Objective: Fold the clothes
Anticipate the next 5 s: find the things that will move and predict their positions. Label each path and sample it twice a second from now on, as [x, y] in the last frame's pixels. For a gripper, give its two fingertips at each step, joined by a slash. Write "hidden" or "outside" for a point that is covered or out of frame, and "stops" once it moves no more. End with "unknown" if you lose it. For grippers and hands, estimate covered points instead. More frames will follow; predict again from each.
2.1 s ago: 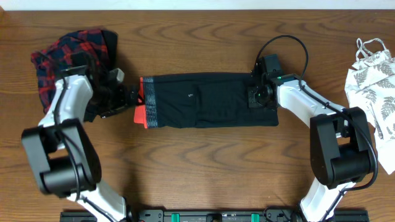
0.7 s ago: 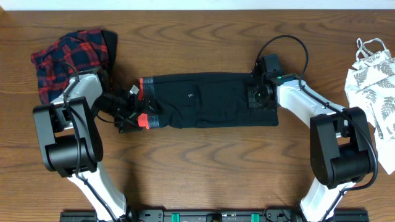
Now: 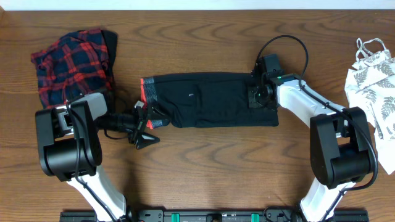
black leggings with red waistband: [209, 100] [209, 98] [211, 94] [209, 90] [204, 85] [207, 85] [211, 86] stops
robot's left gripper: [160, 142]/[169, 120] [161, 133]/[169, 111] [154, 110]/[162, 97] [147, 103]/[160, 90] [147, 103]/[160, 89] [147, 102]/[159, 87] [146, 101]/[159, 87] [145, 100]/[159, 86] [146, 101]/[159, 87] [148, 104]/[160, 89] [156, 96]/[161, 89]
robot's right gripper: [255, 102]/[255, 102] [256, 103]/[256, 103] [256, 103]/[256, 103] [256, 103]/[256, 103] [231, 87]/[231, 87] [231, 95]/[231, 95] [235, 92]/[236, 91] [207, 68]/[210, 66] [197, 82]/[200, 81] [198, 84]/[199, 83] [194, 87]/[196, 86]

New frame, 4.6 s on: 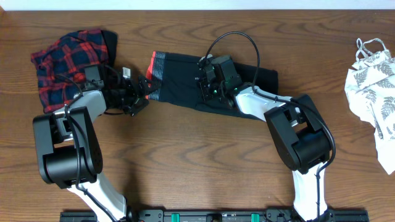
black leggings with red waistband: [212, 86] [212, 85] [208, 86] [203, 88] [195, 89] [188, 90] [183, 91] [179, 90] [178, 90] [175, 89] [168, 88]
robot's left gripper: [149, 103]/[160, 88] [156, 96]/[160, 91] [157, 95]/[157, 94] [143, 100]/[143, 99] [132, 95]/[133, 95] [127, 96]/[128, 96] [122, 96]/[123, 96] [119, 92]/[120, 92] [120, 89]/[120, 88] [117, 86]/[117, 86] [105, 81]/[106, 81]
robot's right gripper: [198, 84]/[199, 84] [194, 87]/[196, 87] [194, 87]/[195, 87] [195, 86]/[196, 85] [230, 82]/[231, 82] [238, 96]/[238, 96] [239, 98]/[239, 98] [238, 98]/[238, 98] [233, 99]/[233, 99] stops

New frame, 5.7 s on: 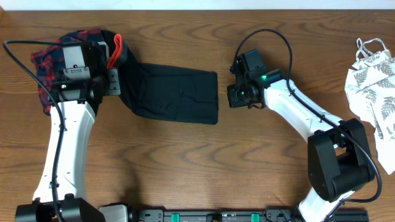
black leggings with red waistband: [162, 88] [162, 87] [175, 94] [176, 94] [179, 94] [189, 94] [200, 93] [206, 92] stops
robot's left gripper: [107, 79]/[108, 79] [110, 76]/[110, 76] [132, 78]/[133, 79] [149, 84]/[150, 84] [164, 90]/[164, 90] [165, 83]/[166, 83] [181, 77]/[182, 78] [179, 77]/[180, 77] [184, 73]/[185, 73] [201, 82]/[201, 82] [202, 81]/[203, 81]
robot's right gripper: [233, 99]/[233, 99] [233, 99]/[233, 99] [240, 99]/[240, 99] [248, 100]/[248, 100] [248, 102]/[248, 102] [244, 102]/[244, 102] [237, 99]/[237, 99] [235, 96]/[235, 96] [231, 101]/[231, 101] [227, 102]/[227, 102] [227, 100]/[229, 100]

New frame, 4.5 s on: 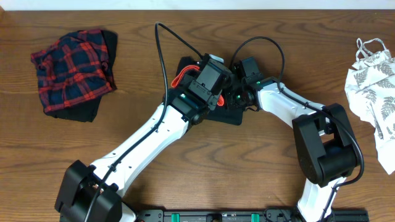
black leggings with red waistband: [207, 91] [207, 91] [208, 91] [209, 92] [210, 92] [214, 92] [219, 93] [225, 92] [238, 82] stops
robot's left gripper: [201, 82]/[201, 82] [202, 81]/[203, 81] [202, 81]/[203, 82] [202, 81]/[203, 82] [203, 82]/[204, 82] [208, 86]/[209, 87] [222, 100]/[222, 100] [229, 103]/[232, 104] [235, 107]/[240, 110] [233, 106]/[238, 109] [199, 85]/[207, 87]
robot's right gripper: [227, 102]/[227, 102] [227, 100]/[229, 100] [231, 109]/[231, 109] [222, 104]/[222, 104] [223, 106]/[223, 106] [228, 91]/[228, 91] [231, 70]/[232, 70] [232, 63]/[255, 70] [256, 53]/[277, 62] [248, 71]/[269, 77] [276, 61]/[302, 67]

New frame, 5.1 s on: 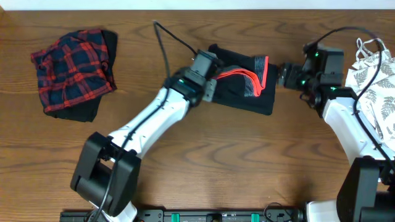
black leggings with red waistband: [240, 81] [240, 81] [240, 81] [240, 83] [239, 87] [236, 89] stops
robot's left gripper: [196, 78]/[203, 80] [199, 69]/[201, 69] [208, 78]/[209, 78] [210, 83]/[211, 83] [208, 99]/[209, 99] [202, 104]/[202, 104] [202, 96]/[203, 96] [181, 79]/[182, 79] [147, 72]/[149, 71] stops
robot's right gripper: [279, 73]/[299, 77] [282, 85]/[290, 87] [267, 84]/[276, 85] [263, 87]/[272, 88] [263, 92]/[272, 93] [263, 97]/[273, 98] [262, 97]/[273, 98] [246, 64]/[275, 50] [225, 92]/[243, 69] [223, 96]/[238, 72] [229, 80]/[231, 79]

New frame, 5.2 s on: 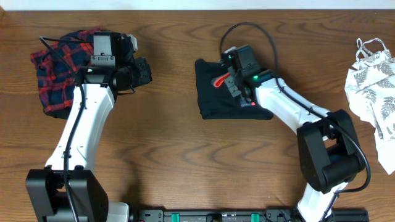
black leggings with red waistband: [235, 91] [236, 92] [236, 92] [235, 90] [235, 89] [235, 89] [235, 89] [234, 88] [230, 88] [225, 87] [224, 87]
robot's left gripper: [147, 72]/[149, 71] [147, 72]/[149, 72] [147, 74]/[149, 74] [147, 75]/[149, 74] [147, 75]/[149, 75] [147, 77]/[149, 76] [147, 77]/[149, 76] [147, 77]/[149, 76] [147, 77]/[149, 76] [147, 77]/[149, 76] [165, 79]/[166, 79]
robot's right gripper: [237, 78]/[238, 77] [241, 82]/[247, 83] [242, 77]/[255, 82] [261, 67]/[280, 79] [243, 88]/[265, 92] [244, 88]/[260, 92] [252, 86]/[268, 92] [248, 88]/[264, 94] [242, 90]/[254, 95] [239, 88]/[251, 93] [236, 85]/[247, 90]

